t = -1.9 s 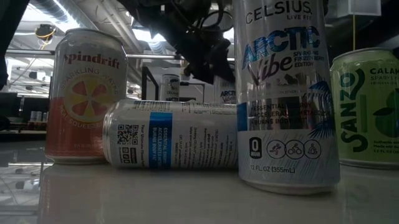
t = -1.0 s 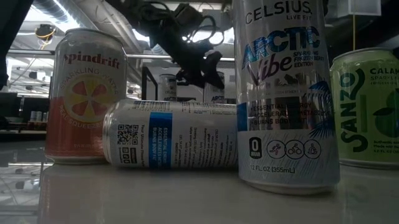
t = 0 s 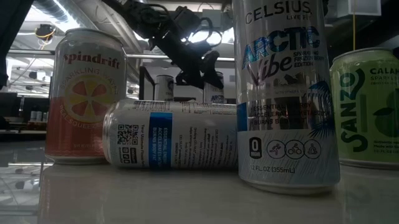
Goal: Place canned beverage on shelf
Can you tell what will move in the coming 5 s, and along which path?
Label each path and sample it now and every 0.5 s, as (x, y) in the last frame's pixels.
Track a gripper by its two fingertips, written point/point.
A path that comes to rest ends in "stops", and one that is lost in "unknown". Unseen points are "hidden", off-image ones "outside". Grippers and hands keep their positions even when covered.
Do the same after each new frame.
white Celsius Arctic Vibe can: (214, 98) (206, 95) (197, 88) (185, 82) (175, 87) (172, 93) stops
robot's left gripper: (211, 88)/(220, 86) (206, 84)/(214, 81) (197, 80)/(206, 78) (184, 68)/(192, 66) (173, 81)/(181, 78) (171, 83)/(181, 80) (172, 82)/(182, 79) (180, 67)/(191, 61) (180, 50)/(191, 48) (161, 64)/(174, 63) (160, 77)/(174, 75)

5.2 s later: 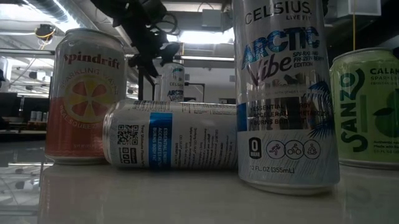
robot's left gripper: (161, 79)/(174, 77) (162, 79)/(175, 77) (162, 80)/(176, 77) (161, 82)/(174, 79) (166, 81)/(176, 79) (169, 82)/(176, 79) stops

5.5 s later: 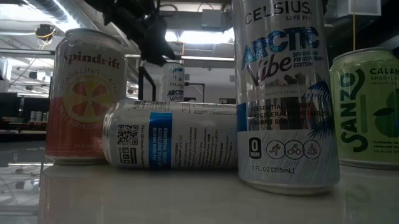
robot's left gripper: (171, 67)/(176, 59) (164, 39)/(166, 26) (162, 34)/(158, 17) (162, 24)/(155, 3) (159, 19)/outside stops
robot's right gripper: (277, 48)/(271, 55) (261, 26)/(259, 42) outside outside outside outside outside outside outside outside outside

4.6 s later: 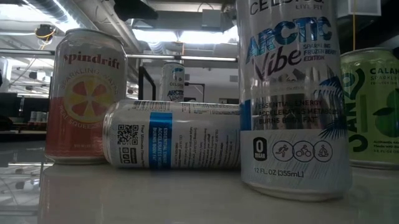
white Celsius Arctic Vibe can: (292, 79) (291, 79) (290, 79) (284, 25) (256, 0) (246, 16) (236, 32) (226, 49) (218, 71) (211, 88) (207, 96)
robot's left gripper: (158, 18)/outside (158, 17)/outside (158, 17)/outside (158, 18)/outside (158, 18)/outside (158, 17)/outside (158, 17)/outside (159, 20)/(157, 1) (159, 20)/(157, 1) (158, 23)/(160, 8) (158, 22)/(161, 8)
robot's right gripper: outside outside outside outside outside outside outside (226, 16)/(217, 24) (219, 48)/(213, 52) (216, 62)/(211, 65) (209, 72)/(205, 75)

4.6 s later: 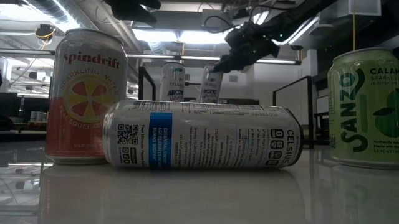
white Celsius Arctic Vibe can: (210, 91) (206, 98) (205, 99) (204, 100) stops
robot's right gripper: (214, 64)/(209, 67) (209, 73)/(204, 76) (207, 73)/(204, 76) (207, 74)/(203, 77) (207, 75)/(204, 78) (203, 63)/(202, 67) (199, 49)/(201, 59) (193, 61)/(202, 63) (194, 62)/(205, 65) (193, 74)/(205, 76) (196, 77)/(208, 79)

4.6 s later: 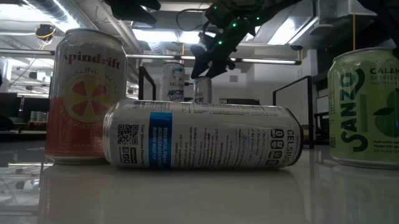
robot's left gripper: (157, 23)/(160, 9) (157, 23)/(160, 9) (157, 23)/(160, 9) (157, 23)/(160, 9) (157, 23)/(160, 9) (157, 23)/(160, 9) (157, 23)/(160, 9) (157, 23)/(160, 9) (157, 23)/(160, 9) (159, 21)/(158, 1) (141, 25)/outside
robot's right gripper: (193, 74)/(206, 76) (196, 78)/(208, 80) (194, 77)/(203, 80) (191, 75)/(197, 78) (193, 75)/(199, 79) (193, 75)/(199, 78) (193, 75)/(198, 78) (193, 75)/(198, 78) (190, 72)/(198, 76) (196, 56)/(203, 62) (210, 26)/(214, 36)

